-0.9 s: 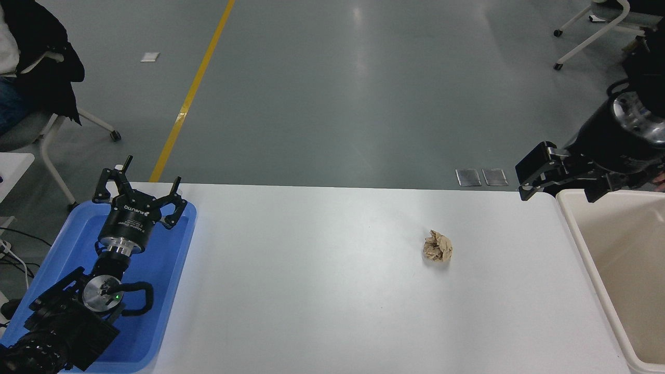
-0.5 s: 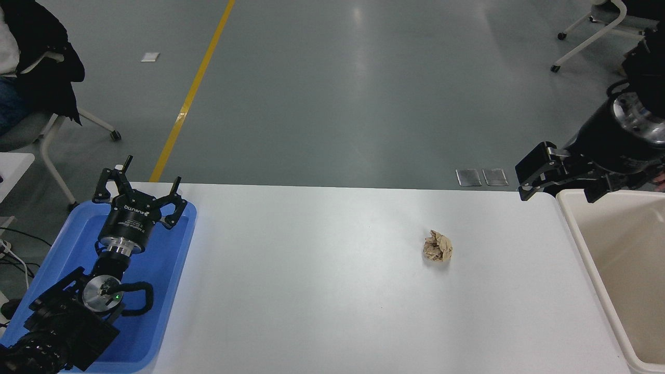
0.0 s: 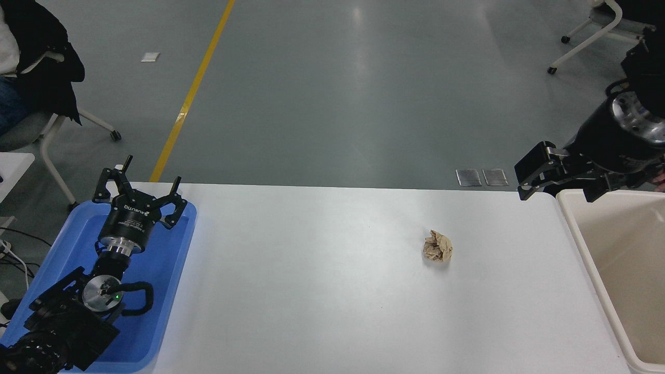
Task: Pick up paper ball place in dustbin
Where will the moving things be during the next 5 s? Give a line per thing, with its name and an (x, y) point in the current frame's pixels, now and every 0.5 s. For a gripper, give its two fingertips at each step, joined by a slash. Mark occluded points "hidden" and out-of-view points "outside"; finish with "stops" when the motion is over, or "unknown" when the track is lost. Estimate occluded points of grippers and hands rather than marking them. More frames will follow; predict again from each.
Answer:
crumpled brown paper ball: (437, 247) (437, 247) (437, 247) (437, 247) (437, 247) (437, 247) (437, 247) (437, 247) (437, 247) (434, 246) (428, 237)
robot's right gripper: (525, 197)/(586, 199) (524, 196)/(585, 198) (526, 187)/(587, 190) (530, 167)/(591, 171) (511, 170)/(569, 175) (481, 165)/(530, 170) (443, 187)/(483, 194) (438, 216)/(476, 225) (433, 232)/(469, 244) (423, 241)/(443, 247) (435, 246)/(435, 246)

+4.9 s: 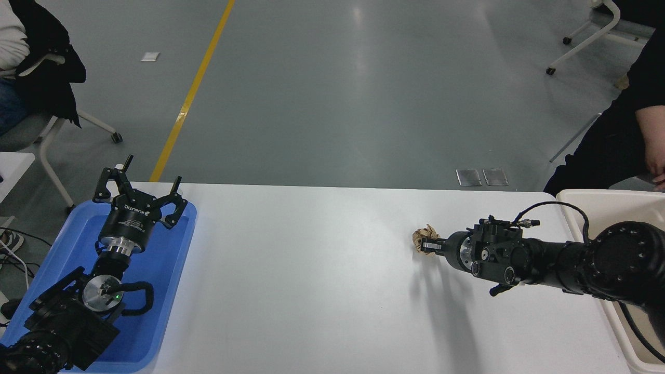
crumpled brown paper ball: (426, 240) (436, 225) (491, 179) (523, 138) (549, 104) (595, 106) hidden hidden (662, 253) hidden hidden
robot's right gripper: (434, 246)/(434, 246) (444, 234)/(444, 234) (500, 188)/(500, 188) (550, 127)/(550, 127) (564, 110)/(564, 110) (603, 112)/(603, 112) outside outside outside (651, 261)/outside (618, 204)/(646, 239)

